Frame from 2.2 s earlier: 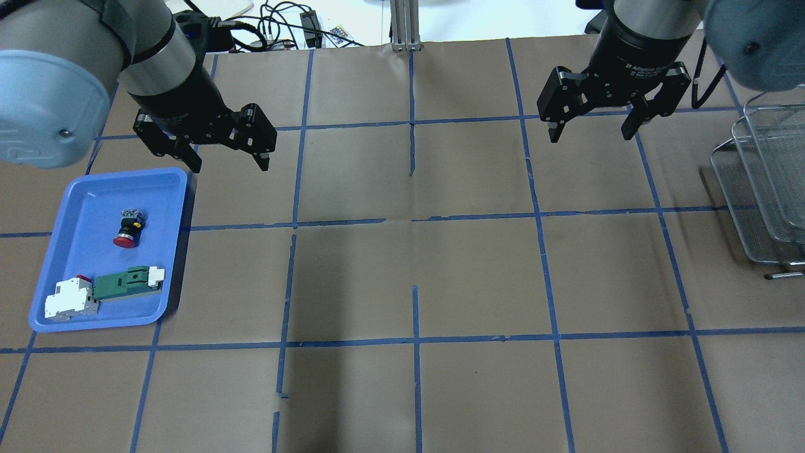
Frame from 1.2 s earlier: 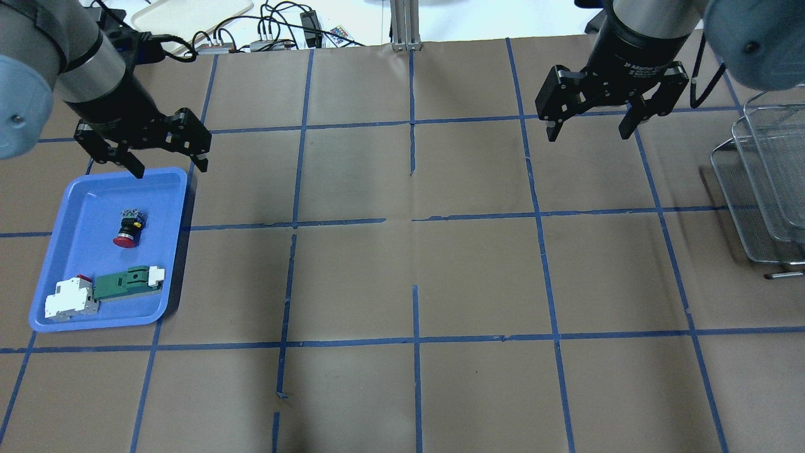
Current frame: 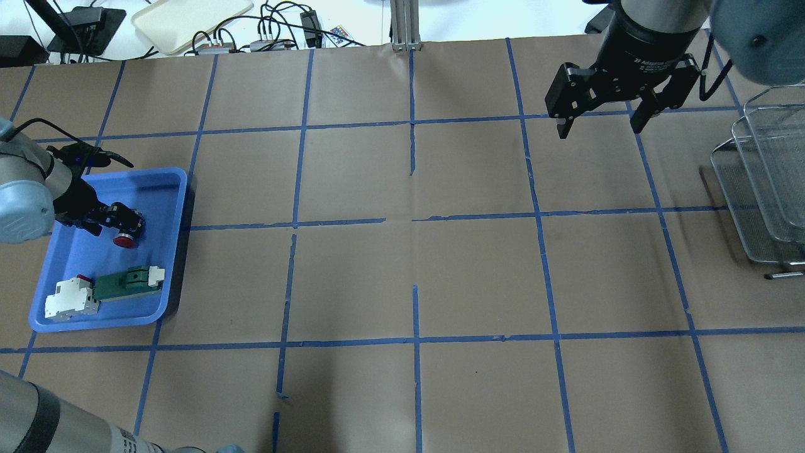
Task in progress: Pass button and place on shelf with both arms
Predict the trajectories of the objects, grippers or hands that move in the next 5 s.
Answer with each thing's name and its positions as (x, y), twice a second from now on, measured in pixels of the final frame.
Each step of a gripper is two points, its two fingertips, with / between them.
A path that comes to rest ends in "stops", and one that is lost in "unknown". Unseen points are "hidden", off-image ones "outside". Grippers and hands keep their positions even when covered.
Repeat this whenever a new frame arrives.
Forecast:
red push button: (128, 228) (128, 228) (131, 217) (177, 187) (256, 146) (345, 124) (438, 113) (486, 113) (505, 105) (510, 101) (515, 99)
robot's left gripper: (100, 232)/(137, 234) (115, 241)/(139, 242) (120, 239)/(136, 241) (148, 192)/(162, 200) (233, 151)/(241, 165) (338, 129)/(343, 146) (423, 117)/(429, 137) (465, 119)/(471, 141) (484, 111)/(491, 134) (488, 107)/(495, 130) (495, 105)/(501, 128)
robot's right gripper: (563, 130)/(632, 125) (562, 130)/(631, 125) (561, 128)/(630, 124) (561, 123)/(629, 119) (560, 124)/(629, 120) (568, 114)/(632, 113) (570, 124)/(614, 96) (580, 99)/(596, 55) (571, 115)/(569, 58) (551, 122)/(543, 61) (535, 119)/(527, 60)

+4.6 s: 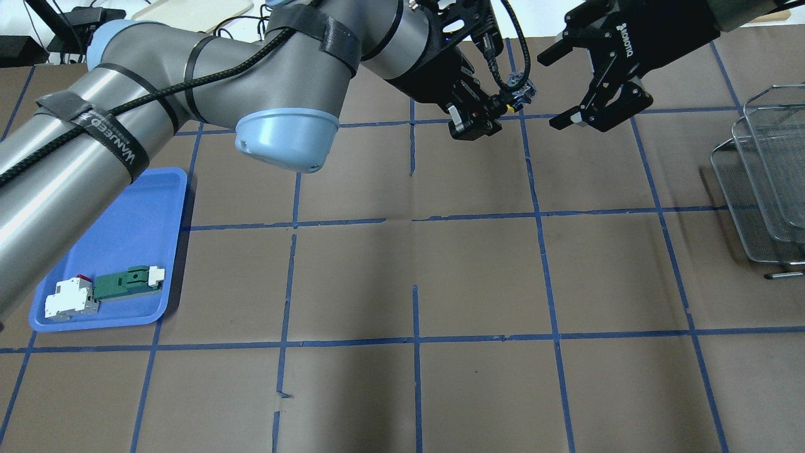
red push button: (511, 101) (516, 99) (521, 97) (520, 97) (519, 97) (519, 95) (563, 88) hidden hidden hidden hidden
robot's left gripper: (489, 106)/(496, 129) (496, 105)/(503, 129) (501, 104)/(508, 127) (500, 105)/(507, 129) (499, 103)/(507, 127) (492, 82)/(505, 121) (426, 54)/(449, 107) (314, 99)/(350, 132) (228, 133)/(278, 151) (197, 152)/(258, 151) (187, 160)/(250, 156)
robot's right gripper: (548, 121)/(540, 61) (530, 119)/(523, 60) (514, 123)/(509, 66) (516, 122)/(510, 67) (515, 115)/(511, 84) (515, 114)/(512, 85) (572, 105)/(572, 79) (756, 106)/(760, 84) outside outside outside

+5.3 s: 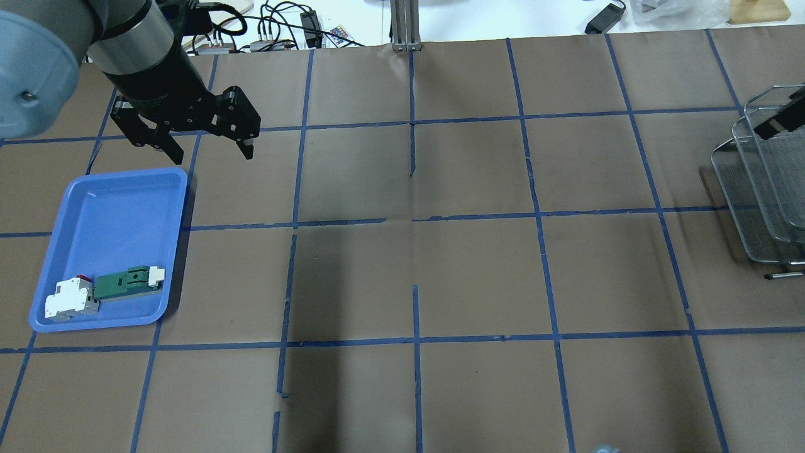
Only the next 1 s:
robot's right gripper: (775, 127)/outside (575, 128)/(636, 107) (540, 134)/(609, 134)

